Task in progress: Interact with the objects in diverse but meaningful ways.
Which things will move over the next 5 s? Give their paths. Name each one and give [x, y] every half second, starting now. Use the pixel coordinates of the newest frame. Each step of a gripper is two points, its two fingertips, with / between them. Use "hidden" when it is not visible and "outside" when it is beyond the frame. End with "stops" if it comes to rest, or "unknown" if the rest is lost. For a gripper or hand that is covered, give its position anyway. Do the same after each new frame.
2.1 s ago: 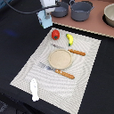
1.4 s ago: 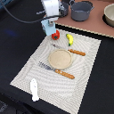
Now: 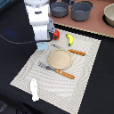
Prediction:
light blue milk carton: [42, 42] [41, 46] [41, 49] stops
gripper: [43, 39]/[42, 33] [42, 45]/[42, 38] [42, 47]/[41, 37] [40, 42]/[42, 31] [36, 44]/[41, 32] [29, 56]/[37, 43] [23, 68]/[33, 54] [17, 71]/[32, 59] [14, 76]/[31, 65] [22, 80]/[39, 71] [22, 83]/[40, 75]

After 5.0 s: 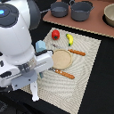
white toy fish: [35, 90] [35, 90] [35, 90] [34, 90] [34, 91] [35, 93] [38, 93] [49, 87] [66, 75] [73, 64] [72, 53]
gripper: [22, 83]/[40, 75] [21, 85]/[38, 79] [21, 86]/[39, 80] [24, 85]/[38, 80] [29, 84]/[34, 82] [31, 85]/[37, 84] [32, 83]/[39, 82] [43, 77]/[50, 76] [58, 67]/[64, 65] [65, 59]/[71, 57] [66, 49]/[71, 47]

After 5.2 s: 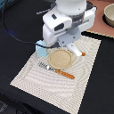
white toy fish: [72, 48] [72, 33] [70, 18] [68, 5] hidden hidden hidden hidden hidden hidden [59, 9]
gripper: [66, 44]/[70, 42] [65, 30]/[69, 28] [63, 15]/[67, 13] [61, 3]/[64, 1] outside outside outside outside outside outside [56, 1]/outside

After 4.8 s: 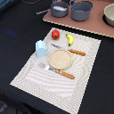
gripper: [56, 1]/outside outside outside outside outside [68, 5]/[83, 2] [74, 14]/[90, 12] [73, 23]/[88, 23] [68, 27]/[83, 27] [64, 28]/[79, 29] [63, 35]/[77, 36]

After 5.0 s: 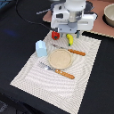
yellow toy banana: [70, 40] [70, 40] [70, 40] [70, 40] [76, 36] [77, 37] [71, 45] [66, 52] [61, 58] [52, 67] [45, 78]
gripper: [63, 35]/[77, 36] [62, 40]/[76, 41] [63, 41]/[76, 41] [67, 41]/[73, 42] [76, 38]/[79, 38] [77, 37]/[80, 38] [69, 46]/[73, 47] [64, 52]/[69, 52] [60, 57]/[64, 56] [49, 68]/[53, 67] [43, 78]/[47, 77]

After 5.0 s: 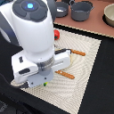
yellow toy banana: [45, 78] [46, 84] stops
gripper: [43, 78]/[47, 77] [40, 81]/[51, 77] [40, 78]/[58, 72] [44, 67]/[62, 60] [44, 60]/[62, 54] [43, 52]/[61, 47] [41, 43]/[59, 39] [44, 33]/[60, 29] [50, 24]/[65, 20] [54, 18]/[69, 16] [54, 22]/[68, 20]

